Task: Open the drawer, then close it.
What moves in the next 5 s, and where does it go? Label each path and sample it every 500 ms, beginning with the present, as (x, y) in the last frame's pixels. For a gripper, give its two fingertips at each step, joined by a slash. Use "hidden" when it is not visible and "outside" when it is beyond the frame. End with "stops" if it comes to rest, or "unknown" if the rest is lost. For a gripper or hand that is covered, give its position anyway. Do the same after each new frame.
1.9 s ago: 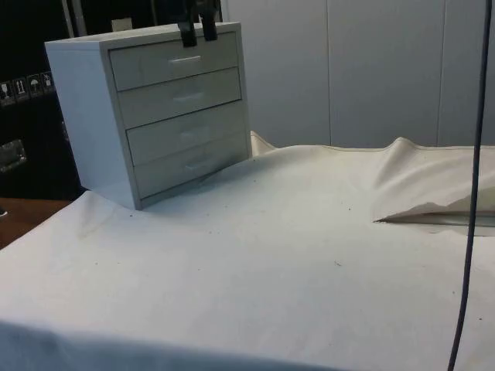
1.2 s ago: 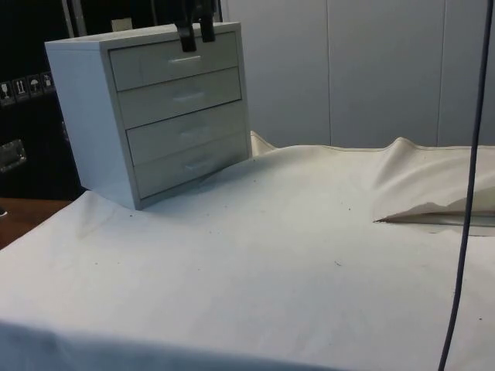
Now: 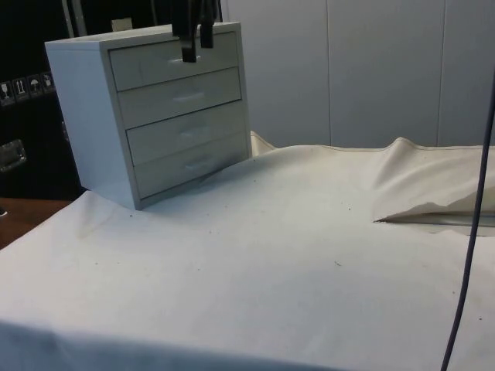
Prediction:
black two-finger gripper: (189, 61)/(207, 47) (193, 70)/(207, 53) (196, 69)/(206, 53) (205, 66)/(209, 50) (213, 63)/(211, 47) (214, 63)/(209, 46) (213, 64)/(205, 45) (213, 64)/(201, 45) (214, 65)/(197, 45) (215, 69)/(194, 49) (216, 72)/(191, 50)

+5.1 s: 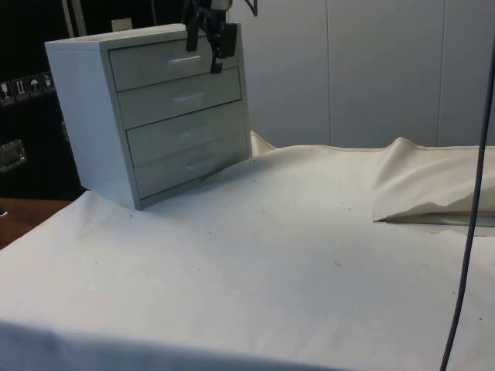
black two-finger gripper: (216, 73)/(191, 50) (214, 74)/(188, 50) (211, 79)/(185, 53) (205, 83)/(183, 59) (193, 80)/(184, 68) (189, 73)/(185, 67) (188, 72)/(185, 67) (189, 72)/(186, 67) (190, 72)/(187, 67) (193, 71)/(190, 66) (202, 72)/(199, 66)

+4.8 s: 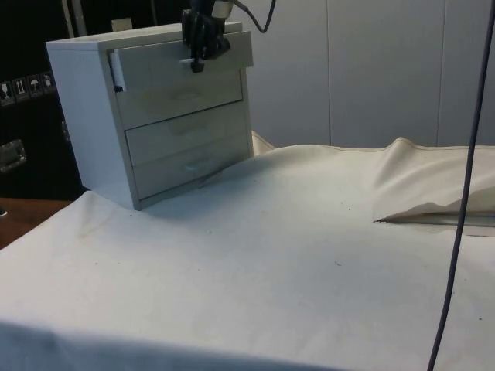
white drawer with handle: (182, 60) (186, 61) (191, 64) (195, 68) (198, 70) (199, 74) stops
black two-finger gripper: (198, 71)/(195, 66) (207, 73)/(204, 66) (218, 79)/(214, 73) (228, 85)/(224, 79) (236, 90)/(232, 83) (239, 93)/(230, 83) (252, 104)/(232, 82) (264, 114)/(234, 83) (268, 121)/(243, 95) (271, 129)/(251, 107) (267, 124)/(252, 108)

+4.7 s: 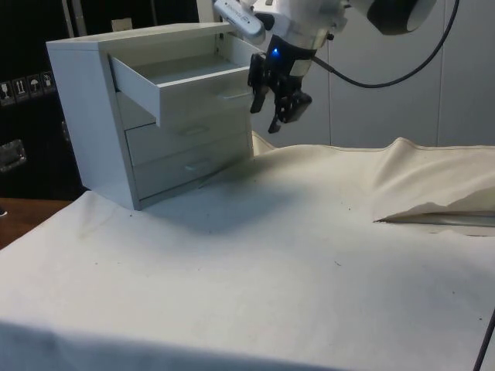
white drawer with handle: (198, 78) (198, 77) (198, 77) (195, 73) (191, 66) (186, 62) (181, 61) (177, 60) stops
black two-finger gripper: (273, 131)/(254, 111) (263, 119)/(251, 106) (253, 106)/(247, 100) (243, 93)/(239, 89) (232, 78)/(229, 75) (222, 68)/(219, 65) (215, 66)/(212, 62) (207, 63)/(204, 59) stops

